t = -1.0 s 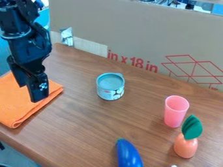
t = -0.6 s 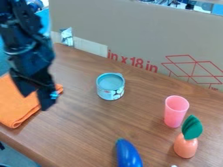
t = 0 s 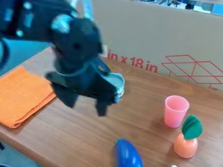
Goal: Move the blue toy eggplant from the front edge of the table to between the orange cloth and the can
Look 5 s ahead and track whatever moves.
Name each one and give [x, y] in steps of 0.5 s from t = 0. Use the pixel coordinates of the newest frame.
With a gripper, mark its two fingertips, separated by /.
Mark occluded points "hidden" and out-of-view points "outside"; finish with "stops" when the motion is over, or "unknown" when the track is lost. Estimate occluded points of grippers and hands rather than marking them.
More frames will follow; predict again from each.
blue toy eggplant: [129, 159] [129, 159] [129, 159] [129, 159] [129, 159] [126, 159] [121, 155] [78, 95] [73, 56] [63, 53] [43, 62]
black robot gripper: [71, 107]/[102, 115] [94, 126]/[129, 125] [101, 138]/[136, 136] [108, 151]/[142, 148] [112, 164]/[144, 160] [110, 166]/[140, 165] [105, 162]/[136, 158] [70, 98]/[92, 104] [64, 56]/[79, 64] [56, 53]/[70, 61] [38, 64]/[53, 72]

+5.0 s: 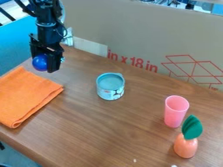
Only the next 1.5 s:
blue toy eggplant: [43, 62] [53, 66] [58, 69] [60, 71]
black robot gripper: [38, 64]/[53, 72] [48, 67]/[63, 74] [51, 71]/[69, 76] [53, 62]/[70, 68]

